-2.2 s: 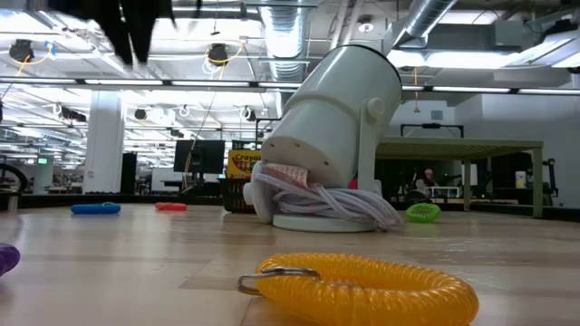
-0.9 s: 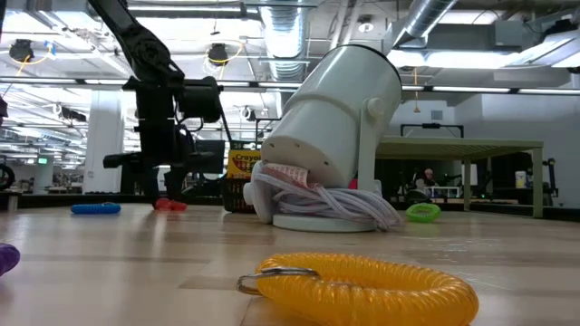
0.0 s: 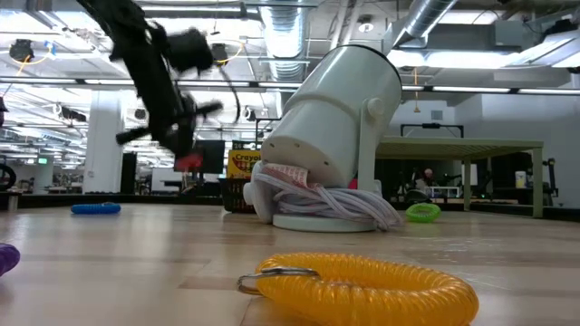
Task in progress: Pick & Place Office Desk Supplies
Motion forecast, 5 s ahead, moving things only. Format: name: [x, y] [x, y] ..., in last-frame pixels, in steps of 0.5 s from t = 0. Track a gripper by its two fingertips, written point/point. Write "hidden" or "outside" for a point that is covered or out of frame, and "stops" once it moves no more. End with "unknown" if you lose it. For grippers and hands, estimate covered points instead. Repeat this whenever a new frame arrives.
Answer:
red coil keychain: [188, 162] [244, 59] [306, 85] hidden hidden hidden hidden hidden hidden hidden hidden
robot's left gripper: [191, 169]/[192, 169] [253, 66]/[253, 66] [313, 94]/[313, 94] [322, 141]/[322, 140] [313, 150]/[323, 142] [311, 138]/[313, 136] [303, 157]/[303, 157] [309, 176]/[309, 176] [300, 181]/[300, 181] [297, 183]/[297, 183] [303, 174]/[303, 174]

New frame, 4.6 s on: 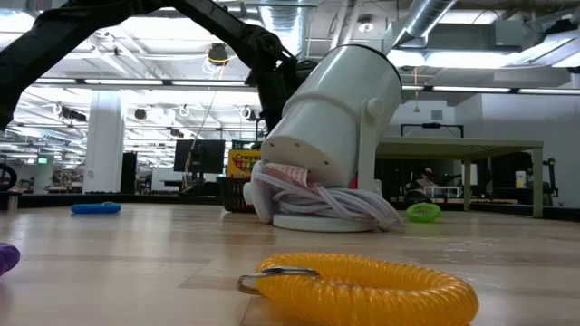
green coil keychain: [423, 213] [423, 213] [423, 213] [423, 213] [423, 213] [423, 213] [423, 213] [423, 213] [435, 198] [456, 174] [476, 149]
robot's left gripper: [295, 183]/[295, 183] [306, 171]/[306, 171] [307, 172]/[307, 172] [303, 183]/[303, 183] [298, 182]/[298, 182] [307, 126]/[307, 126] outside outside stops
robot's right gripper: outside outside outside outside outside outside [493, 56]/[520, 69] [441, 153]/[475, 163] [423, 203]/[450, 209] [435, 217]/[444, 219] [486, 160]/[486, 160]

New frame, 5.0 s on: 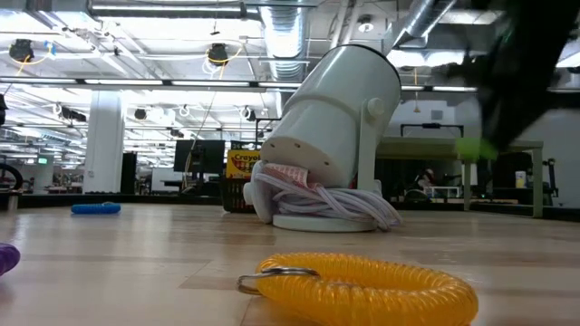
blue coil keychain: [96, 208] [96, 208] [96, 208] [96, 208] [96, 208] [96, 208] [96, 208] [96, 208] [95, 208] [134, 131] [188, 15]
robot's left gripper: outside outside outside outside outside outside [95, 83]/[103, 81] [74, 188]/[84, 189] [78, 214]/[87, 215] [121, 192]/[121, 192] [257, 14]/[257, 14]
robot's right gripper: [486, 160]/[486, 160] [393, 49]/[393, 49] [330, 108]/[330, 108] [325, 140]/[325, 140] [319, 140]/[330, 142] [308, 63]/[323, 72] outside outside outside outside outside

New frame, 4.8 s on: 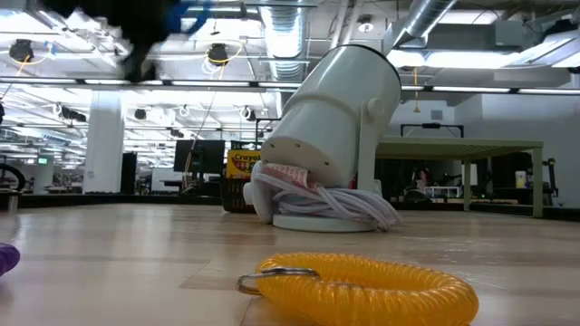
robot's left gripper: [189, 41]/[189, 40] [292, 70]/[293, 70] [303, 152]/[303, 152] [297, 161]/[302, 158] [271, 61]/[272, 49] [124, 23]/outside outside outside outside outside outside

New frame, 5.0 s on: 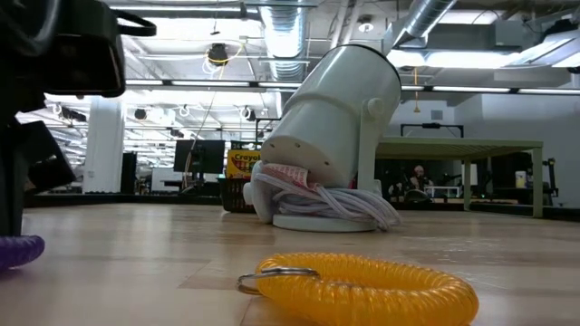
purple coil keychain: [11, 253] [33, 229] [197, 139] [263, 98] hidden hidden hidden hidden hidden hidden hidden
robot's left gripper: outside [50, 224]/[49, 224] [203, 155]/[203, 155] [263, 73]/[263, 73] [307, 135]/[307, 134] [305, 150]/[307, 149] [303, 141]/[312, 134] [223, 93]/[226, 86] [186, 68]/[185, 59] stops
robot's right gripper: outside [488, 260]/[547, 280] outside outside outside/[482, 57] outside/[477, 57] outside/[472, 58] outside/[475, 60] [390, 70]/[444, 111] [383, 151]/[456, 199] [390, 277]/[474, 306]

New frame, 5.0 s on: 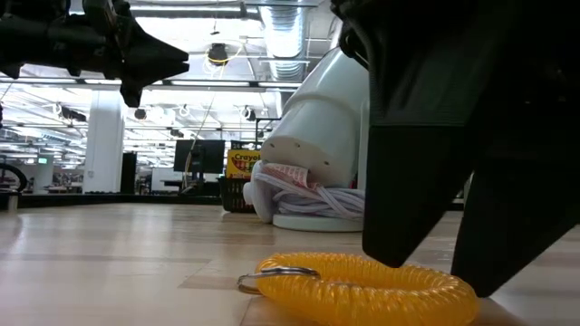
orange coil keychain: [365, 292] [372, 282] [378, 273] hidden hidden hidden hidden hidden hidden hidden hidden
robot's left gripper: [190, 67]/[190, 58] [190, 66]/[190, 58] [190, 66]/[190, 57] [190, 71]/[189, 62] [192, 76]/[191, 68] [191, 79]/[191, 72] [193, 84]/[193, 76] [193, 86]/[193, 78] [193, 85]/[193, 77] [191, 96]/[193, 87] [192, 105]/[202, 95]
robot's right gripper: [390, 277]/[474, 306] [415, 300]/[447, 308] [420, 291]/[421, 291] outside outside outside [336, 98]/[336, 98] [314, 151]/[314, 151] [319, 154]/[323, 155] [315, 142]/[326, 147] [317, 26]/[327, 41]

